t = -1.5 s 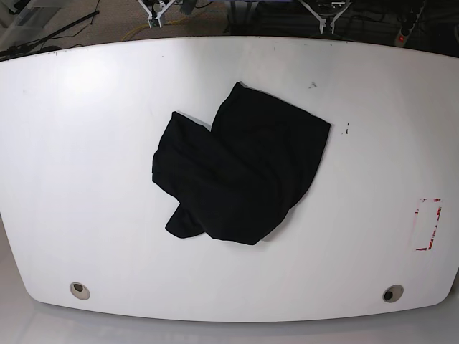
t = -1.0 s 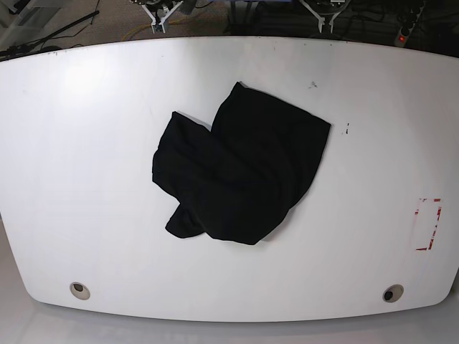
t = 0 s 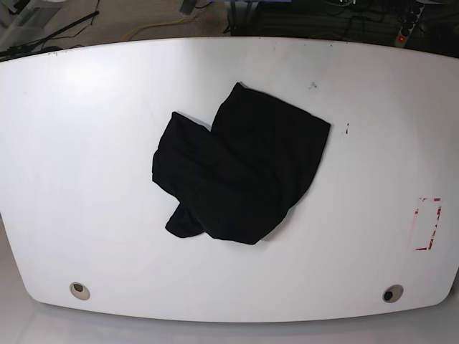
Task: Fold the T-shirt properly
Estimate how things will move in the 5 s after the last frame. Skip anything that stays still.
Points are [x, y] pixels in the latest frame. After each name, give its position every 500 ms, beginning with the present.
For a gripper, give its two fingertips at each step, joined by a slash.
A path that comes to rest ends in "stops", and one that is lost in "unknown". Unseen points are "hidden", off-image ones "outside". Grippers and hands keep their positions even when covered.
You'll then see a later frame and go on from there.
robot's left gripper: outside [378, 3]/outside [384, 28]/[348, 18] [373, 61]/[337, 53] [374, 65]/[331, 57] [374, 65]/[332, 57] [374, 65]/[331, 57] [351, 79]/[308, 67] [293, 105]/[254, 82] [261, 107]/[231, 76] [248, 103]/[232, 86]
robot's right gripper: outside outside [169, 5]/[150, 8] [169, 62]/[149, 65] [164, 123]/[144, 127] [165, 152]/[140, 158] [169, 152]/[149, 152] [171, 154]/[165, 154] [158, 155]/[157, 155] [157, 152]/[156, 152] [156, 158]/[155, 158]

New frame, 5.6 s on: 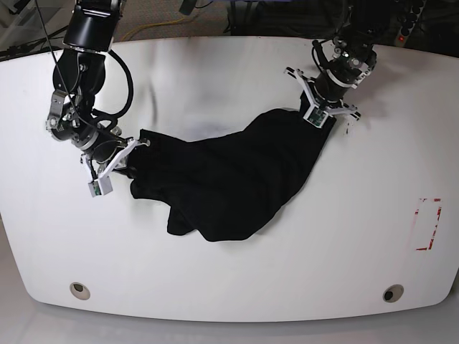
black T-shirt: [232, 174] [239, 188] [240, 225] [252, 254] [267, 267] [233, 215] [234, 181] [233, 171] [234, 170] [239, 171] [242, 171]
robot's left gripper: [302, 115]/[301, 114] [368, 147]/[367, 147] [403, 222]/[403, 222] [438, 305]/[438, 304] [413, 268]/[412, 268] [368, 152]/[367, 152] [365, 104]/[365, 104] [377, 109]/[360, 86] [378, 116]/[356, 96] [404, 124]/[376, 117] [409, 99]/[383, 95]
robot's right gripper: [141, 173]/[140, 174] [125, 229]/[124, 229] [108, 296]/[107, 296] outside [93, 302]/[92, 302] [103, 188]/[102, 188] [107, 138]/[105, 138] [117, 121]/[97, 121] [120, 89]/[101, 87] [153, 97]/[135, 95] [146, 99]/[141, 98]

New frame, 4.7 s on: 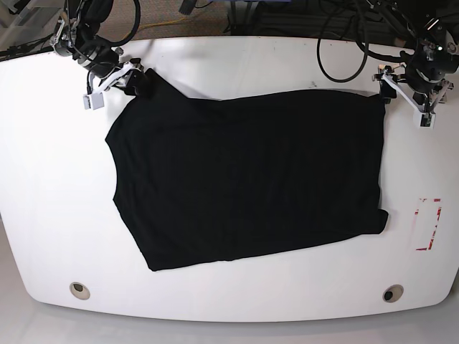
black T-shirt: [242, 172] [242, 171] [242, 171] [242, 171] [245, 168] [253, 165] [240, 195] [240, 248] [237, 299] [229, 276] [215, 204]
robot's left gripper: [414, 108]/[386, 106] [422, 99]/[396, 95] [412, 95]/[389, 96] [381, 104]/[359, 104] [368, 100]/[367, 100] [391, 118]/[390, 117] [382, 177]/[381, 176] [386, 276]/[385, 275] outside [402, 334]/[401, 333] [359, 202]/[358, 202]
robot's right gripper: [148, 96]/[139, 95] [147, 98]/[140, 98] [151, 97]/[145, 97] [152, 97]/[145, 97] [150, 96]/[147, 96] [136, 103]/[135, 103] [112, 166]/[111, 166] [102, 260]/[100, 261] outside [69, 275]/[68, 276] [95, 164]/[94, 165]

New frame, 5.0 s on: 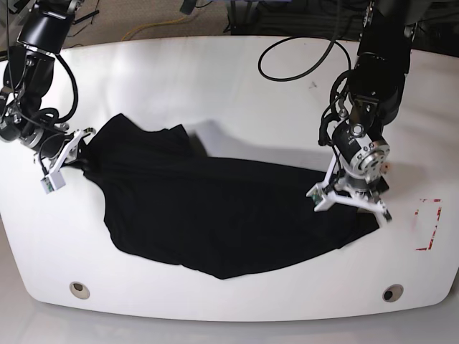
black T-shirt: [215, 204] [246, 168] [259, 147] [261, 139] [262, 138] [262, 138] [262, 138] [262, 138] [267, 136] [275, 134] [279, 132]
robot's left gripper: [359, 202]/[358, 202] [375, 121]/[374, 120] [394, 94]/[379, 77] [404, 100]/[386, 86] [429, 113]/[408, 106] [434, 91]/[415, 91] [408, 89]/[391, 89] [396, 91]/[379, 90] [403, 80]/[402, 80] [438, 84]/[437, 84] [437, 79]/[436, 79]
robot's right gripper: [95, 164]/[94, 165] [112, 121]/[111, 122] [124, 94]/[116, 97] [129, 82]/[108, 89] [135, 79]/[114, 84] [137, 81]/[117, 85] [138, 81]/[118, 85] [137, 81]/[118, 85] [137, 80]/[118, 84] [143, 76]/[124, 79] [148, 69]/[129, 72]

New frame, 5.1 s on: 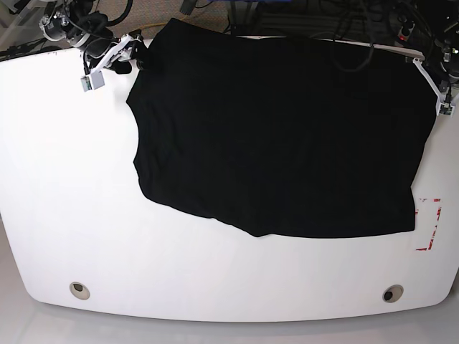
black T-shirt: [280, 131] [280, 131] [278, 131] [262, 157] [245, 198] [246, 269] [251, 291] [243, 250] [242, 192] [253, 166] [255, 167]
robot's left gripper: [437, 80]/[436, 80] [437, 80]/[436, 80] [437, 80]/[436, 80] [411, 135]/[410, 135] [394, 208]/[392, 207] [427, 306]/[425, 305] outside [419, 281]/[418, 280] [398, 169]/[397, 168] [422, 107]/[421, 106] [434, 131]/[433, 130]
robot's right gripper: [149, 68]/[129, 71] [168, 63]/[151, 64] [160, 63]/[159, 63] [131, 115]/[130, 115] [97, 197]/[96, 198] [76, 302]/[75, 302] outside [75, 225]/[74, 225] [104, 139]/[103, 140] [122, 90]/[121, 90] [119, 102]/[118, 103]

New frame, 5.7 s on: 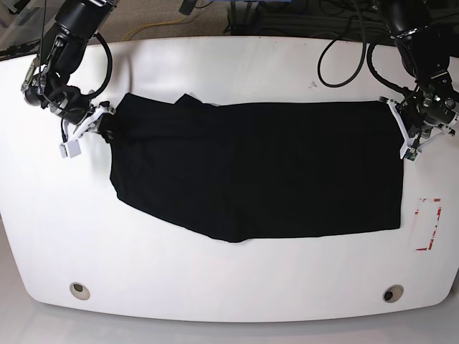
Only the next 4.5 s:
robot's left gripper: [404, 134]/[403, 133] [412, 147]/[388, 137] [415, 150]/[391, 140] [402, 138]/[380, 129] [402, 141]/[380, 132] [403, 142]/[381, 132] [412, 156]/[389, 149] [435, 140]/[410, 137] [404, 127]/[384, 116] [393, 136]/[379, 128]
robot's right gripper: [121, 139]/[115, 139] [122, 129]/[100, 130] [138, 114]/[116, 115] [141, 117]/[141, 117] [140, 156]/[139, 156] [132, 163]/[112, 166] [116, 130]/[93, 134] [126, 129]/[104, 131] [126, 128]/[104, 131] [131, 130]/[109, 132]

